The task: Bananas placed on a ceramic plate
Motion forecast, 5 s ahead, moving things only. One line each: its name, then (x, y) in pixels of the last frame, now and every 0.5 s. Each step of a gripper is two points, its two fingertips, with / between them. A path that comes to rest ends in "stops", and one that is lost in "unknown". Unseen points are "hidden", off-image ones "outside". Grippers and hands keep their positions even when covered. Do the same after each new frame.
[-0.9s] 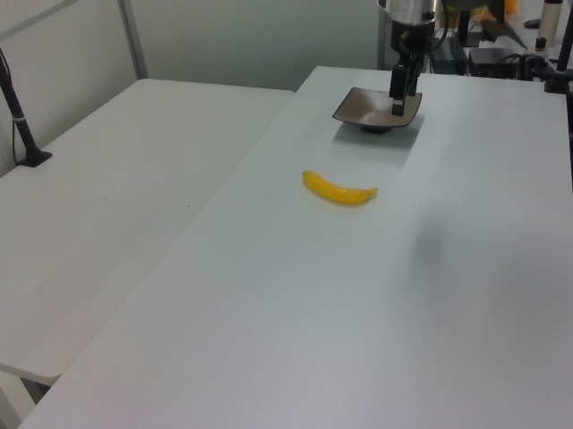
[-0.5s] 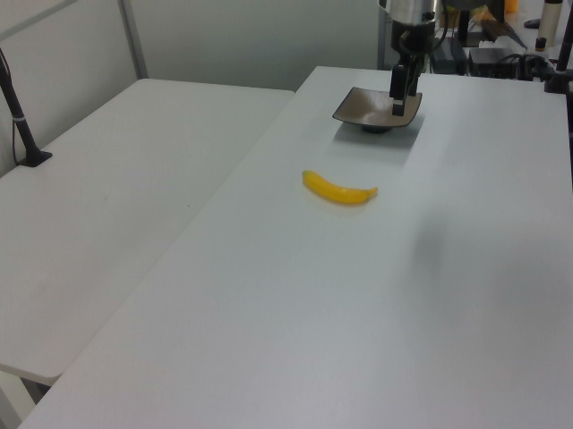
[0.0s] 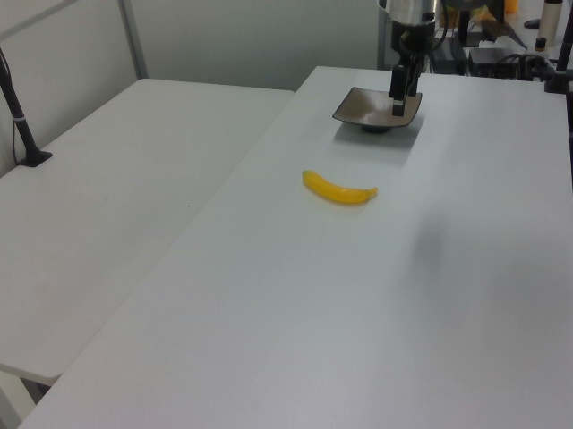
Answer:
gripper: (409, 96)/(398, 115) (409, 97)/(398, 115) (409, 98)/(398, 116) (409, 98)/(397, 116) (409, 98)/(397, 117) (409, 99)/(397, 117) (400, 106)/(385, 123) (368, 129)/(347, 144) (356, 160)/(333, 177) (342, 171)/(319, 186) (342, 177)/(319, 191)

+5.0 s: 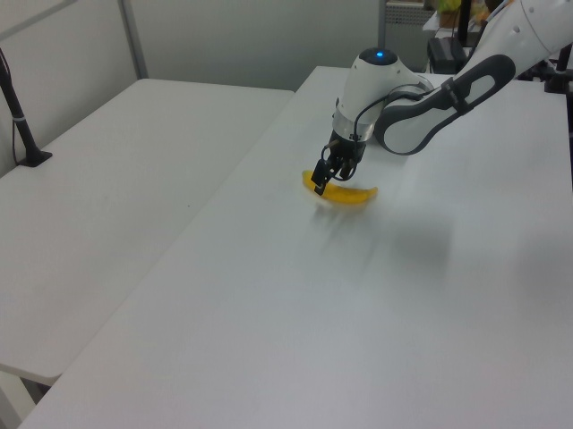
yellow banana: (338, 191) (339, 190) (335, 186) (336, 158) (349, 125) (378, 105) (384, 110) stops
gripper: (342, 178)/(319, 192) (333, 189)/(321, 196) (329, 189)/(322, 193) (322, 157)/(315, 161) (340, 127)/(333, 131) (370, 104)/(364, 109) (382, 93)/(373, 99) (388, 87)/(367, 100) (409, 88)/(387, 101) (438, 69)/(420, 82) (445, 59)/(432, 71)

